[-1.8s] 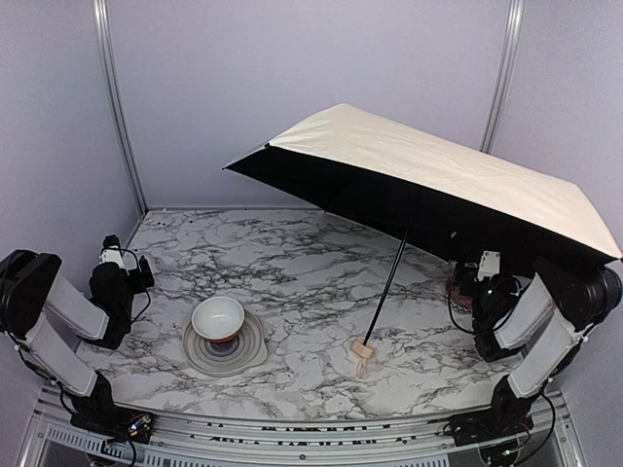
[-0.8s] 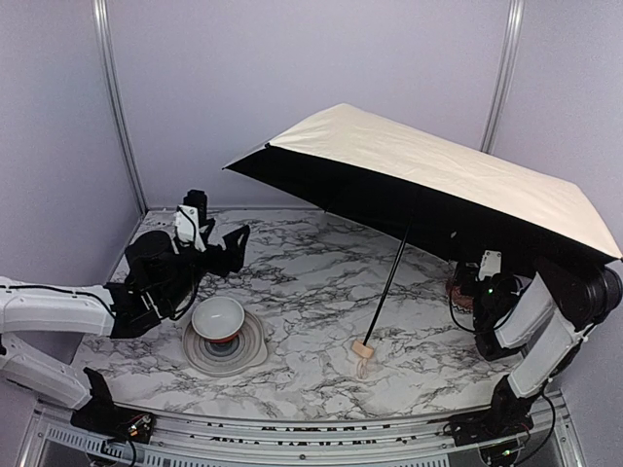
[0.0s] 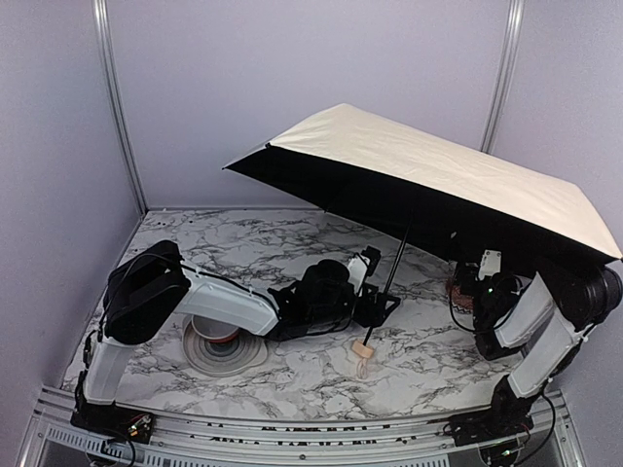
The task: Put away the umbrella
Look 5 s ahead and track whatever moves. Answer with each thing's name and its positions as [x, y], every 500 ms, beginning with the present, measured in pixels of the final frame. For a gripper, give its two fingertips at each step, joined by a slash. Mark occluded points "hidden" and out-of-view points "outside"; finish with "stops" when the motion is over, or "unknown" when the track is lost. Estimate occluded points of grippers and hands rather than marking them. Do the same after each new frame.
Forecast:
cream umbrella with black lining: [417, 204] [416, 203] [404, 172] [400, 158] [397, 160] [388, 161] [383, 165] [385, 174] [368, 177] [347, 171] [336, 155]
robot's left gripper: [376, 290]/[397, 301] [384, 301]/[385, 301] [373, 291]/[374, 291] [360, 278]/[360, 278] [356, 280]/[357, 280] [356, 283]/[357, 283] [355, 284]/[356, 284] [349, 290]/[357, 292] [355, 284]/[364, 287] [350, 289]/[351, 289] [350, 279]/[350, 280]
robot's right gripper: [463, 256]/[498, 260] [463, 256]/[498, 261] [448, 226]/[486, 227] [413, 191]/[440, 185] [390, 180]/[396, 181] [386, 175]/[386, 175] [371, 181]/[377, 186] [364, 189]/[364, 189] [350, 192]/[352, 193] [337, 188]/[350, 189] [355, 175]/[369, 172]

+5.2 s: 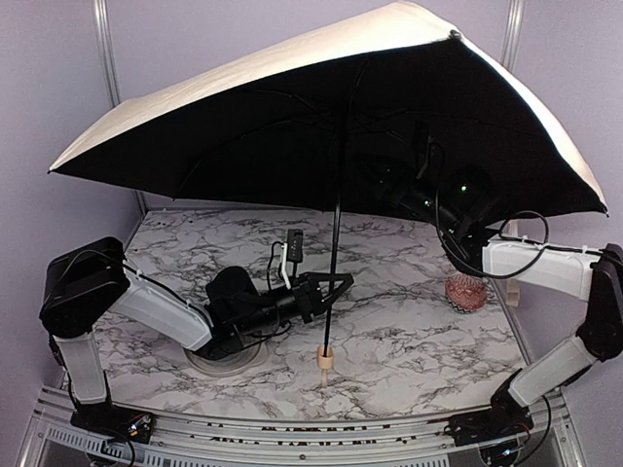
cream umbrella with black lining: [339, 146] [342, 145] [342, 144] [341, 145] [343, 146] [345, 148] [347, 149] [348, 152] [343, 142] [354, 149] [358, 153]
robot's left gripper: [351, 278]/[351, 279] [354, 278]/[354, 278] [353, 277]/[353, 278] [353, 278]/[354, 279] [353, 278]/[354, 279] [353, 278]/[354, 279] [354, 280]/[355, 280] [354, 279]/[355, 280] [348, 263]/[349, 263] [339, 266]/[341, 267] [339, 267]/[341, 268]
robot's right gripper: [355, 157]/[364, 157] [347, 135]/[349, 138] [345, 135]/[344, 136] [345, 134]/[345, 137] [347, 135]/[347, 138] [347, 136]/[347, 138] [350, 138]/[350, 140] [351, 138]/[351, 139] [364, 129]/[373, 135] [346, 138]/[364, 141] [354, 145]/[371, 151]

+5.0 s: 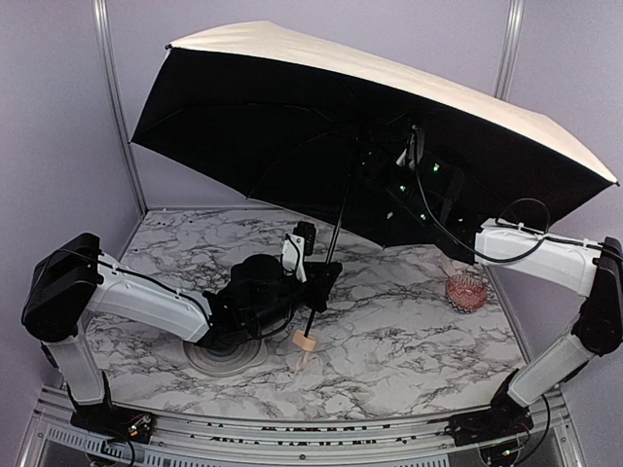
cream umbrella with black lining: [358, 153] [354, 154] [362, 155] [370, 157] [377, 158] [377, 158] [378, 161] [382, 160] [382, 163] [378, 177] [374, 186]
robot's left gripper: [339, 267]/[340, 267] [337, 268]/[338, 268] [345, 268]/[346, 268] [349, 271]/[350, 272] [354, 269]/[356, 270] [353, 268]/[355, 269] [353, 268]/[354, 269] [352, 269]/[354, 270] [353, 270]/[355, 270] [350, 273]/[363, 281] [362, 275]/[364, 276]
robot's right gripper: [354, 145]/[371, 152] [353, 153]/[369, 160] [353, 145]/[368, 152] [366, 162]/[381, 168] [368, 150]/[387, 154] [368, 143]/[376, 146] [366, 145]/[376, 148] [372, 148]/[377, 149] [372, 147]/[377, 149] [369, 147]/[374, 148] [362, 127]/[368, 128]

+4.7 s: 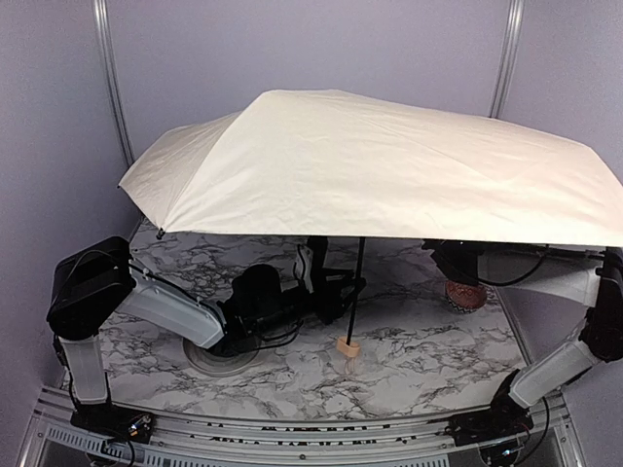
cream umbrella with black lining: [376, 184] [374, 187] [363, 188] [352, 189] [347, 193] [349, 200] [348, 209] [351, 206] [354, 182] [359, 152] [369, 145]
robot's left gripper: [351, 273]/[363, 281] [366, 275]/[367, 276] [362, 264]/[363, 265] [367, 267]/[368, 268] [370, 268]/[370, 270] [371, 271]/[371, 272] [369, 269]/[370, 270] [355, 264]/[357, 265] [352, 260]/[354, 261] [351, 257]/[353, 258] [348, 251]/[349, 252]
robot's right gripper: [363, 144]/[368, 144] [362, 126]/[367, 127] [369, 133]/[386, 125] [358, 148]/[365, 135] [381, 142]/[379, 130] [378, 128]/[375, 114] [361, 117]/[357, 104] [339, 116]/[357, 109] [336, 125]/[360, 121] [337, 118]/[371, 115] [350, 118]/[374, 117]

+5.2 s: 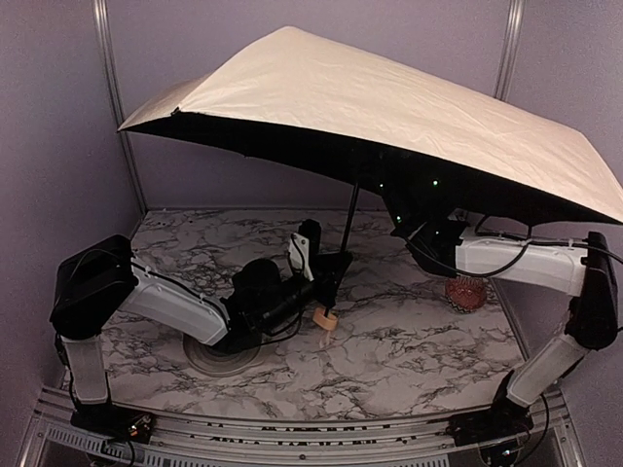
cream umbrella with black lining: [374, 147] [375, 155] [371, 168] [369, 177] [366, 177] [367, 178] [369, 181] [371, 184] [366, 202] [361, 222] [356, 241]
robot's left gripper: [349, 255]/[350, 256] [348, 259]/[350, 259] [340, 275]/[341, 275] [343, 281]/[345, 282] [342, 280]/[343, 281] [342, 280]/[344, 280] [344, 281]/[345, 282] [346, 283]/[348, 284] [342, 273]/[358, 278] [356, 274]/[369, 285] [345, 267]/[356, 282]
robot's right gripper: [352, 120]/[372, 120] [362, 127]/[379, 127] [393, 166]/[414, 169] [367, 168]/[389, 172] [362, 167]/[378, 171] [362, 168]/[378, 171] [361, 170]/[373, 173] [362, 168]/[366, 169] [354, 159]/[359, 159] [354, 132]/[359, 132] [358, 118]/[364, 117]

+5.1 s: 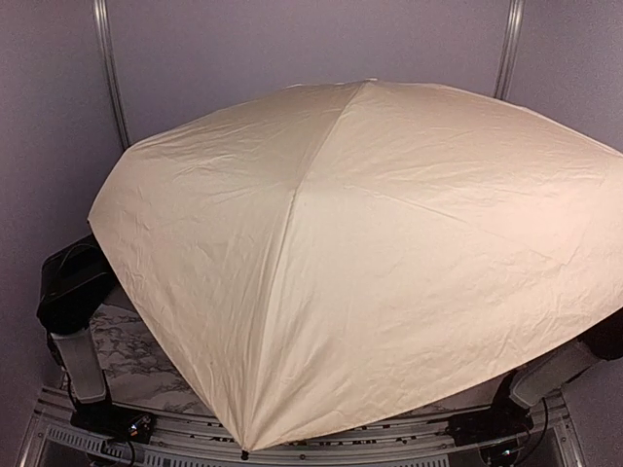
cream umbrella with black lining: [357, 242] [358, 245] [358, 248] [353, 239] [348, 231] [346, 222] [346, 218] [346, 229] [345, 231] [347, 225] [348, 220]
robot's left gripper: [345, 265]/[356, 282] [366, 245]/[381, 262] [379, 258]/[381, 259] [368, 252]/[369, 253] [367, 252]/[368, 254] [365, 253]/[367, 254] [365, 253]/[366, 254] [366, 250]/[368, 251] [363, 249]/[364, 251] [342, 223]/[369, 235] [358, 237]/[359, 237]
robot's right gripper: [362, 115]/[367, 114] [364, 111]/[369, 110] [370, 107]/[374, 106] [391, 113]/[407, 113] [351, 108]/[368, 103] [348, 110]/[354, 108] [348, 111]/[352, 110] [341, 120]/[357, 111] [341, 126]/[342, 125] [351, 135]/[354, 135] [344, 136]/[347, 136]

